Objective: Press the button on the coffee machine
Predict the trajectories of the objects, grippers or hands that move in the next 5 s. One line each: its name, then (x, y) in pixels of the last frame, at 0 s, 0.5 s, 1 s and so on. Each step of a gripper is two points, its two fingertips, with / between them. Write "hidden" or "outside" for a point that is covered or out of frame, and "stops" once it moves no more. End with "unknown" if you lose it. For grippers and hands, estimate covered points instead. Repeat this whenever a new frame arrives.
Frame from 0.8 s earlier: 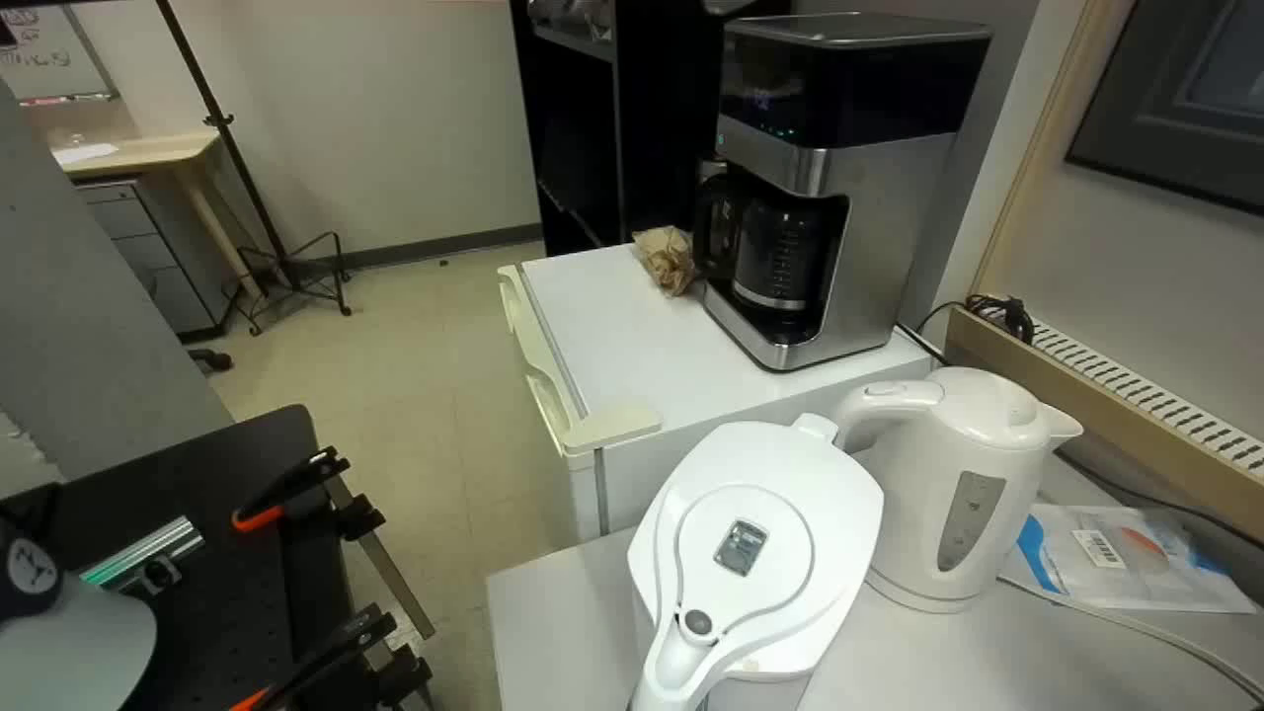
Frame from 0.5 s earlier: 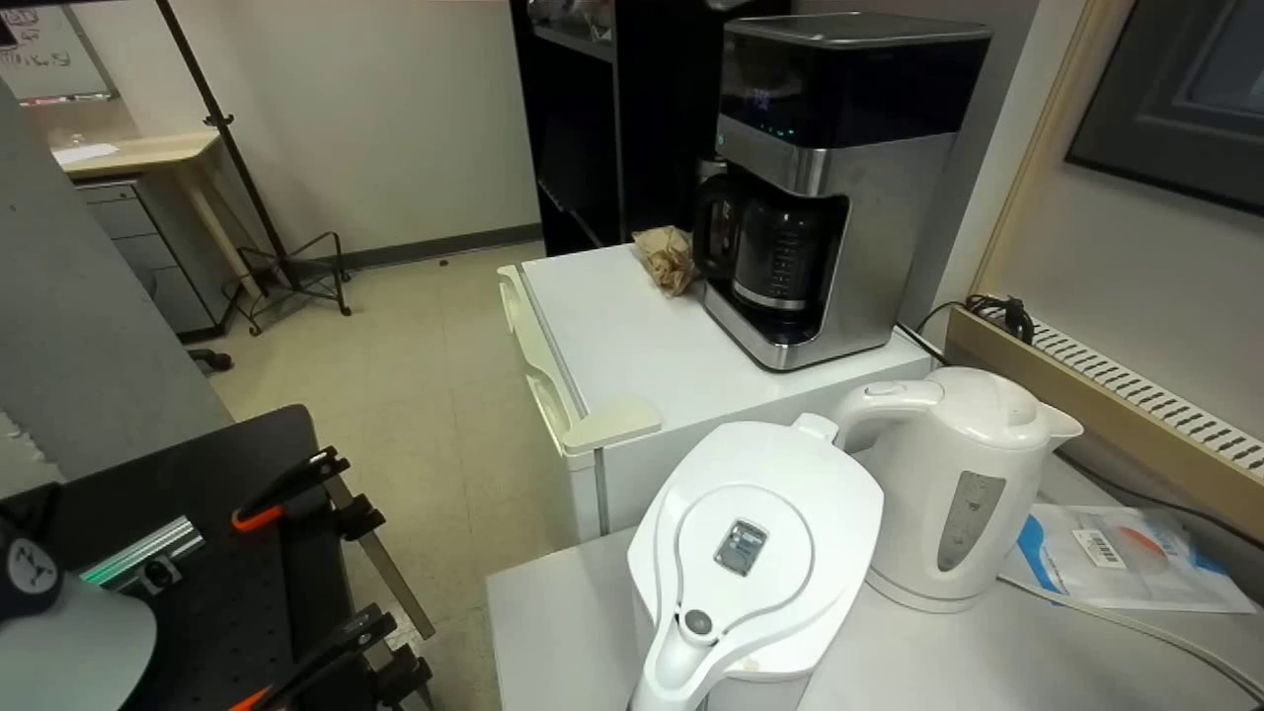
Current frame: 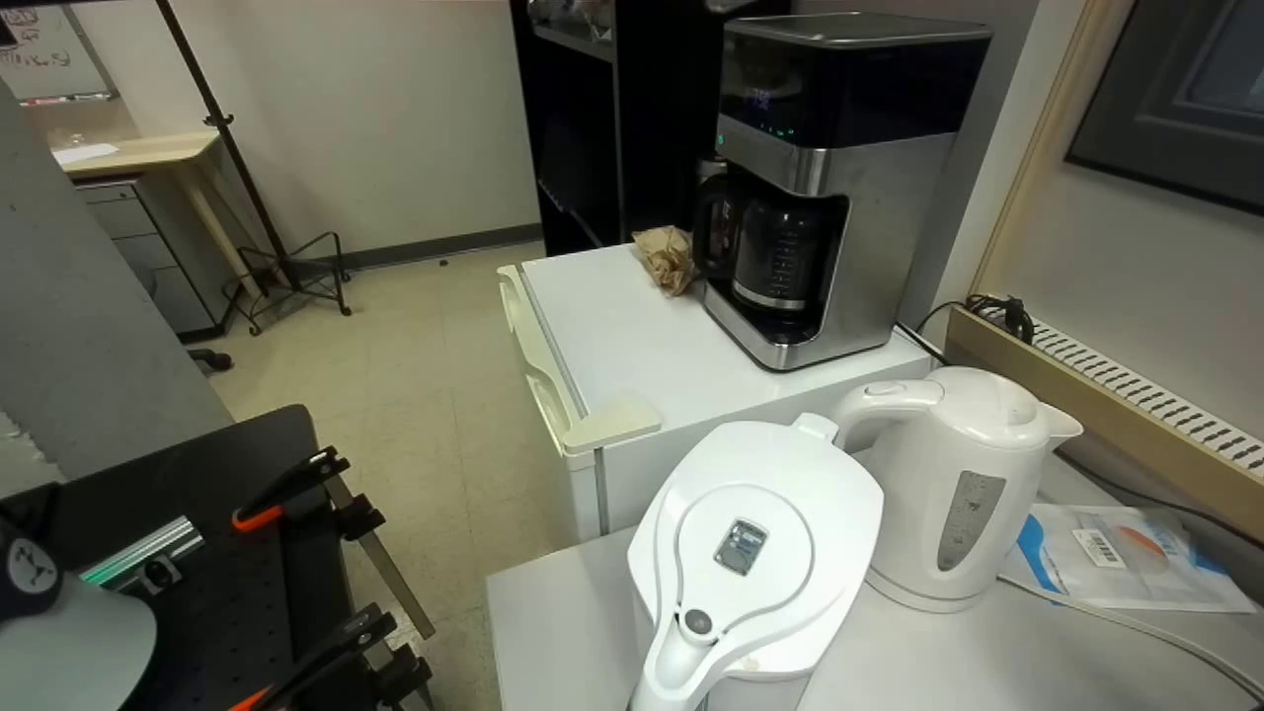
black robot gripper: (585, 2)/(727, 8) (598, 26)/(736, 31) (616, 64)/(730, 66) (642, 127)/(686, 124) (660, 142)/(670, 139) (680, 156)/(688, 152) (715, 163)/(723, 158) (742, 145)/(749, 138) (751, 152)/(757, 144) (763, 163)/(769, 155) (773, 171)/(779, 163)

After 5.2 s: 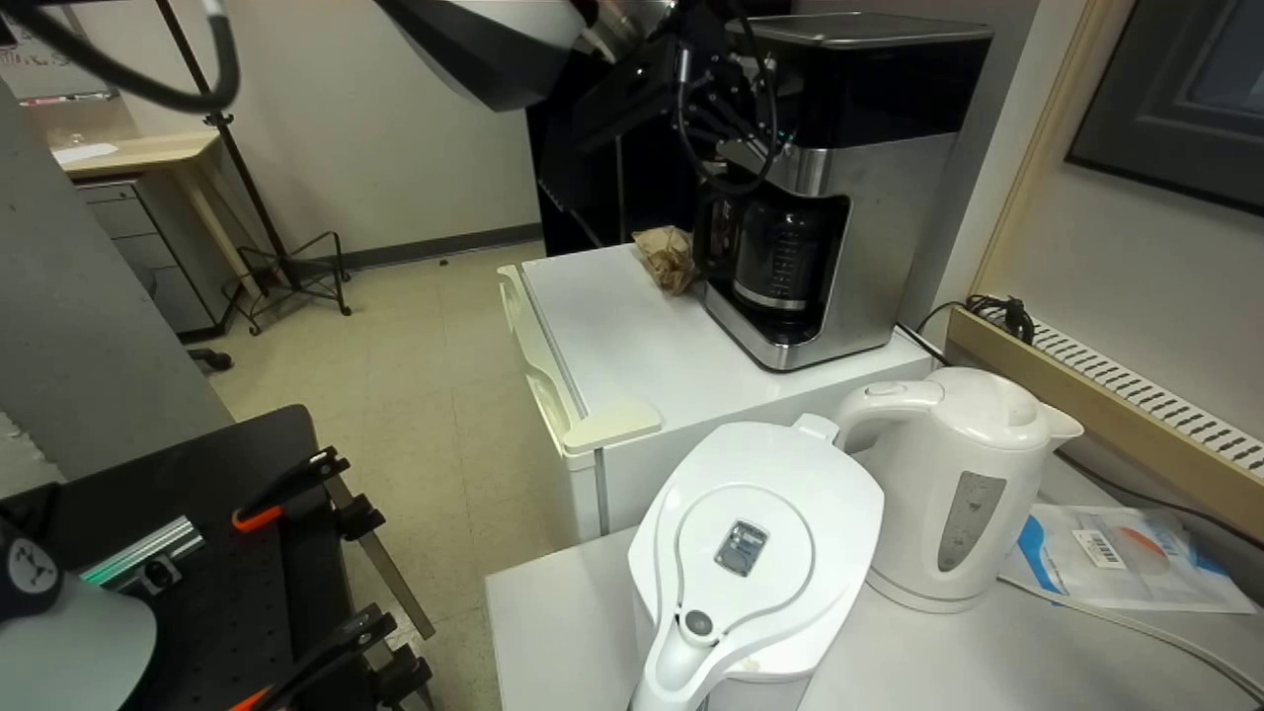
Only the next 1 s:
black robot gripper: (776, 174)/(782, 166) (770, 169)/(776, 162) (733, 132)/(739, 124)

